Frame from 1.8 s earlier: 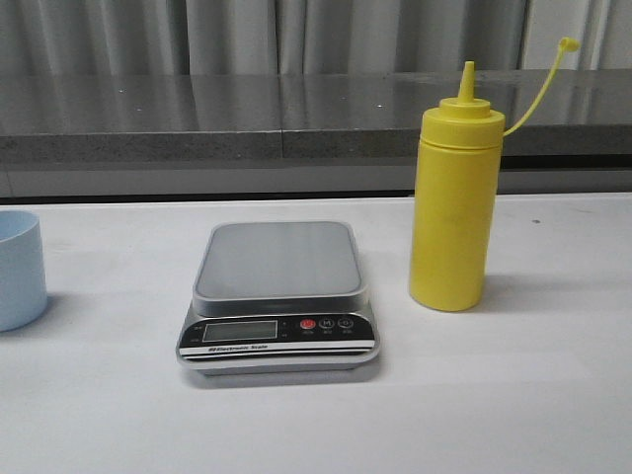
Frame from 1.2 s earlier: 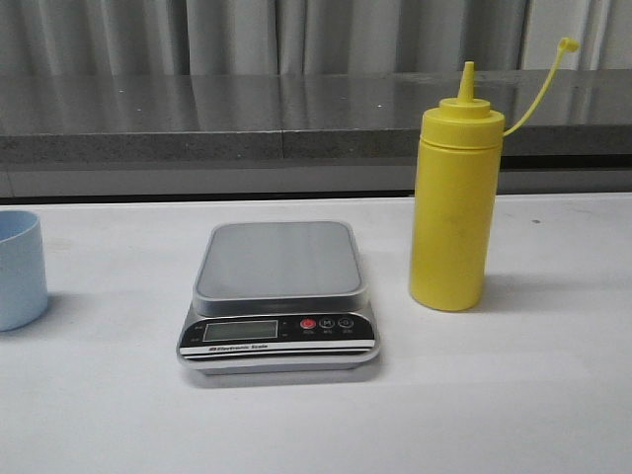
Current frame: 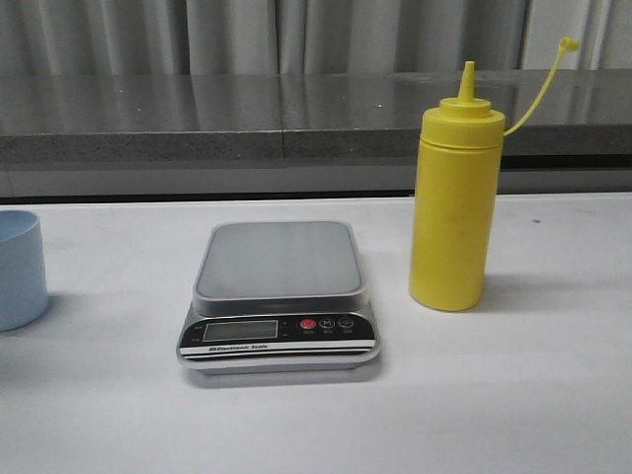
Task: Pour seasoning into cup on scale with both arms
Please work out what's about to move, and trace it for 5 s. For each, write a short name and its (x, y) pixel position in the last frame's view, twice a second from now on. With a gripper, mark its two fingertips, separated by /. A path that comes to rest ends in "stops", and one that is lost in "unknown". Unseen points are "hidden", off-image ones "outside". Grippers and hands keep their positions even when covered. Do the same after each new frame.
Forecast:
light blue cup: (4, 270) (4, 270) (4, 270) (6, 279) (31, 179) (182, 131) (279, 199) (281, 210) (284, 213) stops
robot's left gripper: outside outside outside outside outside (122, 105)/(126, 104) (247, 175)/(250, 175) (250, 186)/(254, 186) (251, 192)/(255, 192) (225, 208)/(292, 205) (208, 134)/(282, 126)

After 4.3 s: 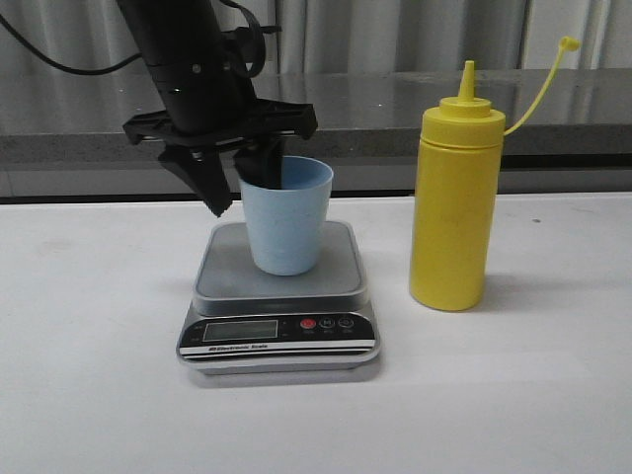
robot's left gripper: (232, 206)/(275, 206) (221, 183)/(293, 177) (136, 34)/(213, 22) outside outside stops

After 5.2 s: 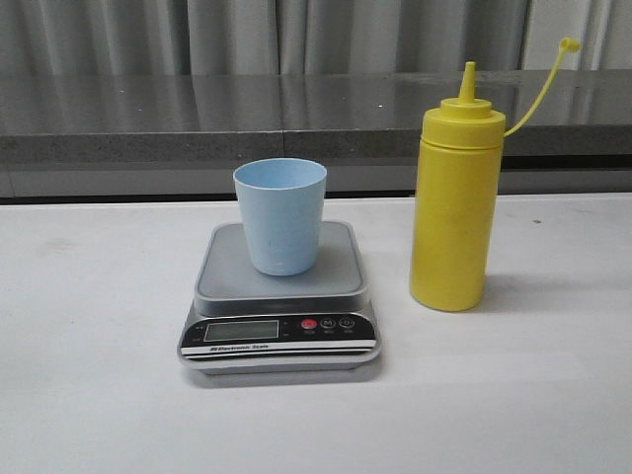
robot's right gripper: outside outside outside outside outside (622, 125)/outside (537, 169)/(616, 149) (501, 242)/(572, 221) (469, 205)/(536, 185) (439, 199)/(501, 180) (439, 193)/(488, 178)

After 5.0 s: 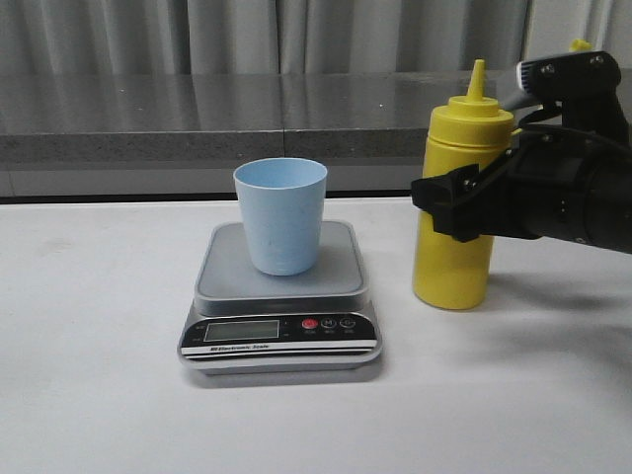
yellow squeeze bottle: (461, 198) (464, 183) (434, 156) (423, 131) (425, 120) (417, 104) (405, 101) (402, 97) (422, 48) (446, 67) (469, 100)
robot's right gripper: (439, 193)/(488, 178) (440, 177)/(491, 161) (411, 165)/(447, 125) (399, 152)/(411, 95) (416, 152)/(400, 91) (411, 133)/(388, 75) (397, 130)/(366, 74) (395, 132)/(370, 74) (384, 62)/(409, 0) (438, 37)/(492, 12) (418, 87)/(473, 69)

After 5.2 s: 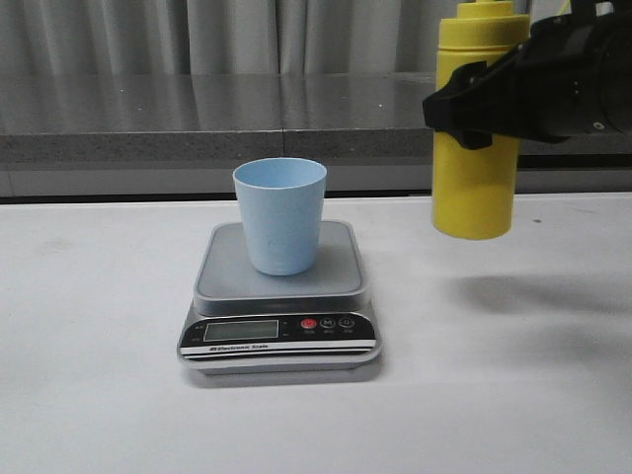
yellow squeeze bottle: (479, 116) (471, 150) (463, 194) (463, 195) stops
robot's right gripper: (447, 100)/(506, 85) (444, 137)/(501, 122) (438, 186)/(492, 171) (435, 190)/(491, 174) (432, 184)/(501, 165) (483, 184)/(560, 165) (611, 108)/outside outside outside stops

